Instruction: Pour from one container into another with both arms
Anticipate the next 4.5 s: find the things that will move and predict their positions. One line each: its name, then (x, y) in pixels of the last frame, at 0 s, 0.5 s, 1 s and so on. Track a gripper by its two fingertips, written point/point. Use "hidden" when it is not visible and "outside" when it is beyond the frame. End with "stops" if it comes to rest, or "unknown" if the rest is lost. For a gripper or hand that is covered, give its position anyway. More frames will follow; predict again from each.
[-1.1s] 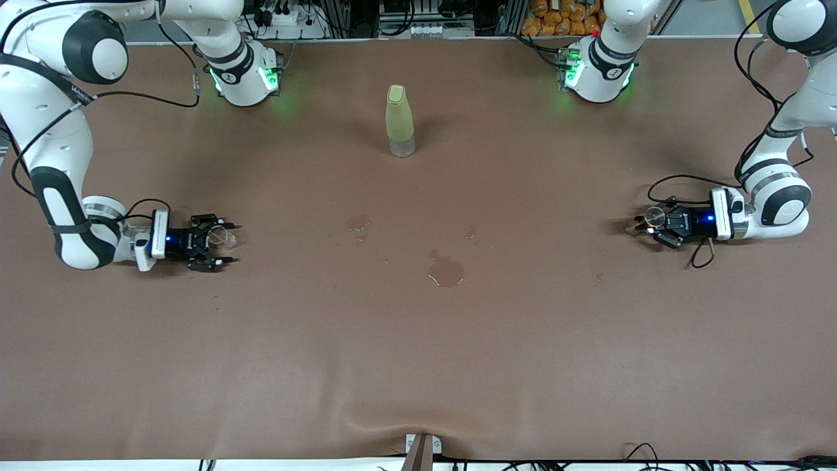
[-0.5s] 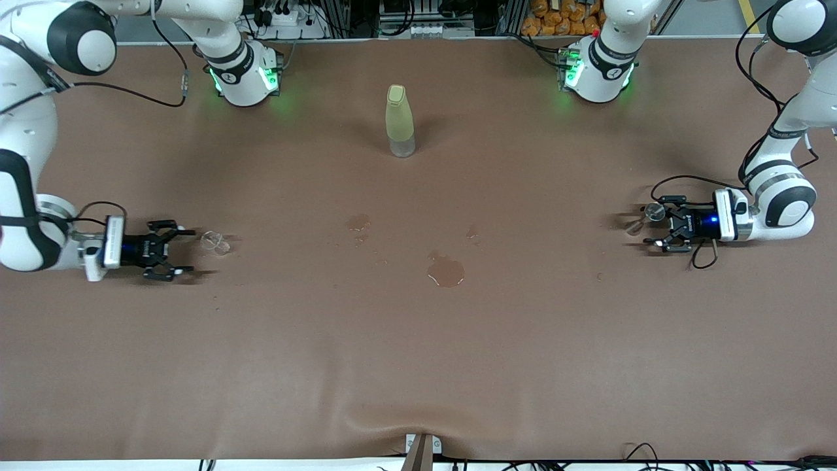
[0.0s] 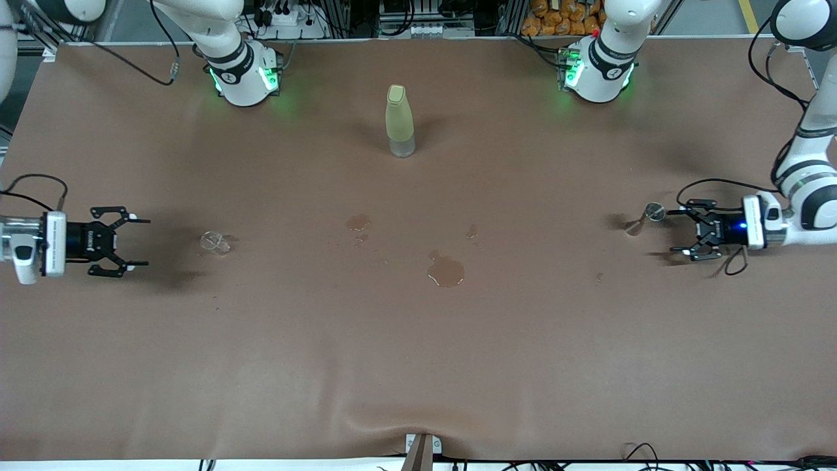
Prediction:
robot's left gripper: (670, 215)/(673, 249) (709, 215)/(710, 251) (727, 215)/(730, 255) (740, 204)/(753, 241) (719, 201)/(744, 226) (677, 207)/(713, 215) (644, 206)/(688, 216) (660, 205)/(707, 215) (663, 193)/(714, 205) (685, 167)/(739, 174)
robot's right gripper: (148, 262)/(150, 223) (126, 245)/(137, 209) (93, 227)/(122, 208) (94, 215)/(135, 207) (77, 196)/(123, 190) (59, 191)/(106, 187) (30, 196)/(84, 193) (29, 185)/(83, 184) stops

